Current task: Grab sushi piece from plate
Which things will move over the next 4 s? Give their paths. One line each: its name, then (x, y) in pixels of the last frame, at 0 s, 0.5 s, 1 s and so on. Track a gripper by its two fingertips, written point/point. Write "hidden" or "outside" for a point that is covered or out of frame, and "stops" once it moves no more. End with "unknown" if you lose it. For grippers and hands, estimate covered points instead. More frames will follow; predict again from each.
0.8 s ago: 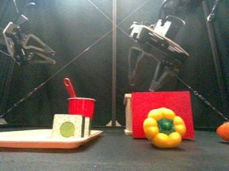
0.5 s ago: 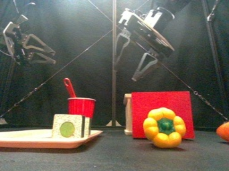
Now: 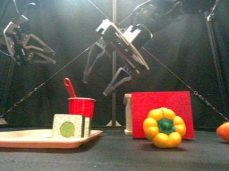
right gripper: (85, 82)/(105, 95) (74, 99)/(96, 109) (72, 105)/(95, 114) (70, 111)/(94, 119) (68, 114)/(93, 121) (68, 115)/(94, 119) (67, 116)/(94, 118) (73, 120)/(93, 123) (77, 124)/(93, 126)

